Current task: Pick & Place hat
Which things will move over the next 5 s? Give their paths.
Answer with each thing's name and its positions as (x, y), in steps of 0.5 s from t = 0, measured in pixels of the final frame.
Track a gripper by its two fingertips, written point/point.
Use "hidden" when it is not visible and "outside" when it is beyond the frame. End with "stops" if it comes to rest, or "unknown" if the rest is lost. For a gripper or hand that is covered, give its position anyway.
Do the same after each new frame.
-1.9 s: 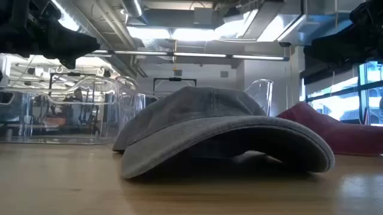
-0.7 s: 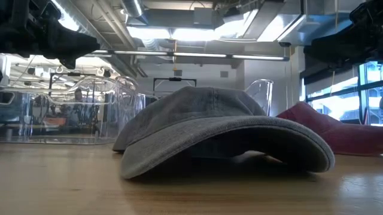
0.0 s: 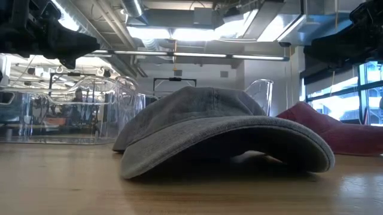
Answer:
robot's left gripper: (101, 46)/(98, 42) (101, 46)/(98, 42) (101, 46)/(98, 42) (101, 46)/(98, 42) (101, 46)/(98, 42) (101, 46)/(98, 42) (101, 47)/(99, 43) (102, 48)/(101, 44) (103, 50)/(102, 48) stops
robot's right gripper: (311, 43)/(303, 50) (311, 43)/(303, 50) (311, 43)/(303, 50) (311, 43)/(303, 50) (311, 43)/(303, 50) (310, 44)/(303, 50) (301, 52)/(301, 64) (301, 42)/(302, 55) (300, 30)/(299, 42) (289, 44)/(290, 52) (285, 78)/(291, 86)

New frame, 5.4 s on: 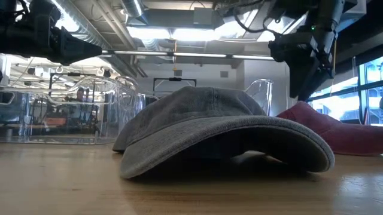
maroon cap: (327, 131) (327, 131) (327, 133) (315, 113) (264, 60) (209, 42) (173, 62) (165, 71) (161, 72) (156, 59) (158, 64)
robot's right gripper: (292, 98)/(299, 103) (292, 102)/(301, 106) (299, 117)/(303, 118) (298, 92)/(299, 92) (261, 39)/(261, 39) (208, 13)/(208, 14) (178, 46)/(179, 46) (169, 57)/(169, 57) (169, 56)/(170, 57) (161, 40)/(162, 41) (169, 56)/(170, 57)

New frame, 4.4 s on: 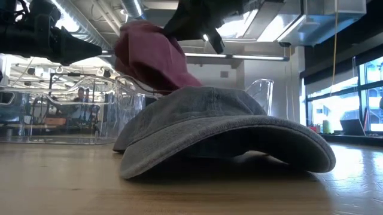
maroon cap: (156, 59) (158, 63) (159, 67) (160, 71) (156, 75) (153, 81) stops
robot's left gripper: (103, 52)/(103, 50) (103, 52)/(103, 50) (103, 52)/(103, 50) (103, 52)/(103, 50) (103, 52)/(103, 50) (103, 52)/(103, 50) (98, 38)/(94, 32) (71, 32)/(63, 23) outside outside outside
robot's right gripper: (161, 40)/(162, 41) (166, 51)/(167, 51) (172, 61)/(174, 63) (170, 61)/(178, 66) (163, 55)/(174, 66) (168, 45)/(177, 58) (233, 66)/(238, 71) (236, 58)/(243, 62) (238, 64)/(246, 67) (240, 69)/(247, 72) (232, 58)/(241, 64)

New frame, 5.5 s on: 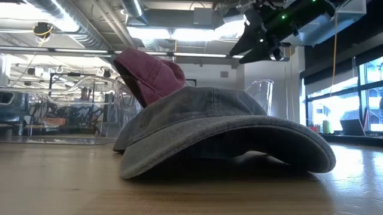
blue cap: hidden hidden (2, 117) (5, 118) (17, 89) (36, 61) (56, 47) (77, 34) (76, 39) (62, 56) (48, 74)
robot's left gripper: outside outside outside outside outside outside outside outside outside (77, 36)/(77, 36) (39, 36)/(39, 36)

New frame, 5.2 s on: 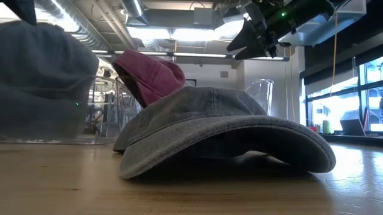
blue cap: (42, 81) (33, 86) (34, 87) (36, 87) (37, 93) (37, 94) (37, 94) (36, 94) (21, 92) (14, 91) (16, 91)
robot's left gripper: (34, 25)/(34, 25) outside (5, 36)/(5, 36) (10, 38)/(19, 36) (44, 32)/(53, 27) (90, 24)/(90, 19) (110, 74)/(106, 74) (93, 113)/(89, 114) (52, 113)/(48, 116) (56, 95)/(52, 97) (111, 69)/(113, 69)
robot's right gripper: (227, 50)/(235, 58) (228, 52)/(235, 58) (229, 54)/(236, 60) (229, 54)/(236, 60) (229, 54)/(236, 60) (227, 51)/(234, 58) (228, 53)/(236, 61) (230, 57)/(238, 64) stops

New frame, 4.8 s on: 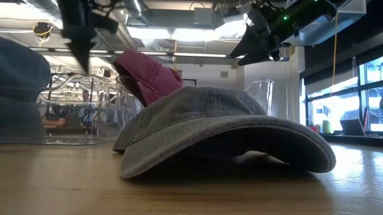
light blue-gray cap: hidden hidden hidden hidden hidden hidden (169, 57) (186, 39) (197, 32) (196, 30) (194, 27)
robot's left gripper: (89, 72)/(89, 73) (143, 72)/(144, 71) (146, 106)/(146, 106) (147, 106)/(149, 108) (142, 115)/(143, 117) (142, 98)/(142, 98) (165, 44)/(165, 44) (184, 23)/(184, 23) (195, 17)/(195, 17) (195, 13)/(195, 13) (191, 19)/(191, 19)
robot's right gripper: (231, 57)/(238, 64) (231, 57)/(238, 64) (231, 58)/(239, 65) (232, 59)/(239, 64) (229, 55)/(236, 60) (224, 46)/(232, 52) (205, 43)/(214, 51) (188, 32)/(195, 43) (178, 33)/(188, 40) (181, 39)/(190, 42) (191, 47)/(192, 47)

